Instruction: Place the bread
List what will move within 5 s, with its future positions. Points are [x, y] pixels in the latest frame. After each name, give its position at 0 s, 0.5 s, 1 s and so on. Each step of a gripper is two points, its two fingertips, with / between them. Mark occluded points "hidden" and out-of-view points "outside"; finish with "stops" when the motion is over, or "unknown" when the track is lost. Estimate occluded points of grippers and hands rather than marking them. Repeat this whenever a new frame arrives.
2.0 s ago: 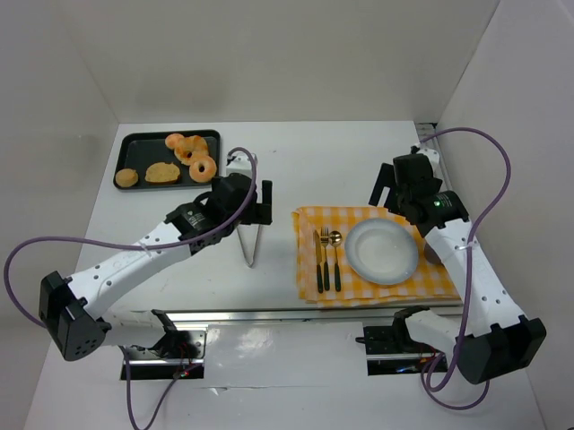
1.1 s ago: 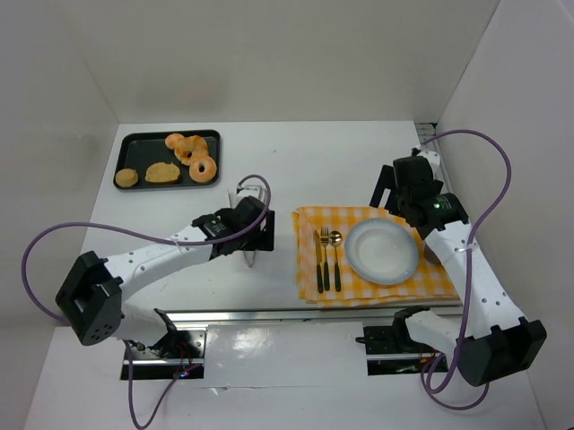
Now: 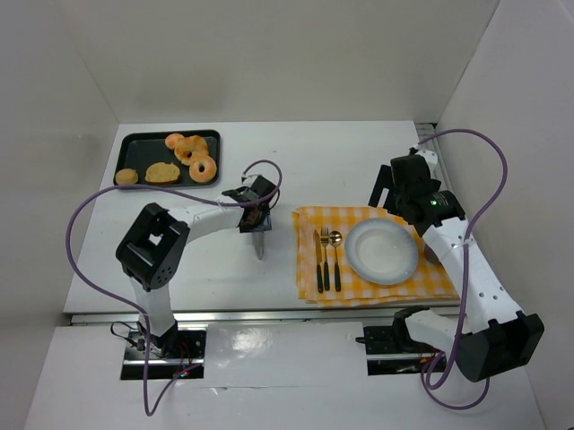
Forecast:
metal tongs: [257, 219] [234, 171] [170, 155] [158, 149] [159, 153] [160, 152] [159, 153] [157, 154] [151, 148] [155, 149] [156, 153]
robot's left gripper: [251, 229]/[263, 228] [235, 182]/[238, 182] [166, 160]/[177, 157] [152, 156]/[163, 151] [155, 158]/[165, 151] [158, 157]/[165, 151] [153, 161]/[162, 153] [150, 161]/[159, 153] [146, 157]/[153, 149] [147, 157]/[156, 149] [153, 160]/[158, 155]
robot's right gripper: [378, 199]/[412, 209] [378, 199]/[411, 209] [376, 197]/[409, 207] [371, 195]/[403, 204] [368, 188]/[400, 197] [365, 185]/[397, 193] stops

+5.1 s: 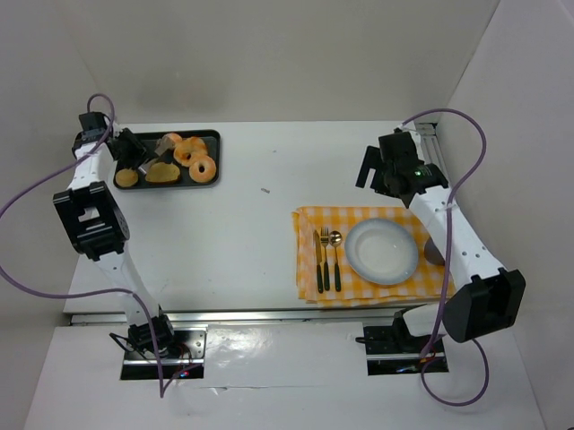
metal tongs: [156, 154] [132, 142] [273, 221] [344, 250] [359, 246] [312, 218] [198, 172] [149, 178] [141, 181] [138, 177] [121, 155]
small round orange bun: [172, 142] [145, 115] [317, 209] [389, 250] [394, 250] stops
yellow bread slice: [162, 173] [162, 173] [162, 173] [162, 173] [162, 173] [162, 173] hidden [162, 173] [162, 173] [157, 169] [138, 140]
robot's left gripper: [151, 161]/[156, 155] [125, 146]/[131, 142] [266, 230]/[272, 230] [346, 249]/[351, 251] [349, 250]/[359, 253] [312, 223]/[324, 226] [171, 176]/[184, 169] [139, 187]/[150, 179] [135, 187]/[146, 179] [142, 186]/[146, 183] [111, 159]/[115, 155]
robot's right gripper: [364, 182]/[396, 191] [368, 182]/[401, 191] [396, 153]/[434, 165] [411, 154]/[451, 167] [413, 155]/[453, 169] [411, 156]/[451, 170] [398, 162]/[437, 173] [391, 167]/[428, 177] [386, 166]/[423, 176] stops

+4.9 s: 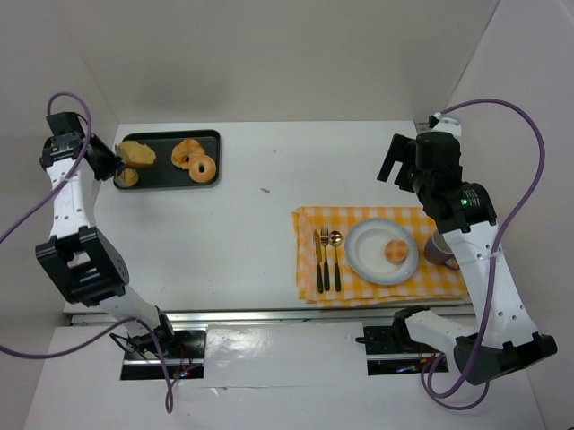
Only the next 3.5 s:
metal tongs: [119, 163] [184, 163] [315, 227] [333, 231] [324, 214] [276, 198] [267, 207] [267, 207]
yellow bread slice: [136, 154] [213, 139] [365, 224] [378, 244] [376, 249] stops
robot's left gripper: [120, 170]/[124, 166] [194, 163]/[198, 161] [308, 228]/[311, 229] [324, 229]/[337, 232] [310, 214]/[323, 217] [257, 198]/[271, 199] [247, 191]/[272, 194] [235, 177]/[263, 177]
robot's right gripper: [386, 166]/[422, 176] [387, 164]/[423, 175] [404, 156]/[441, 170] [407, 159]/[445, 173] [408, 160]/[446, 174] [404, 161]/[442, 175] [398, 170]/[434, 182] [379, 212]/[412, 220]

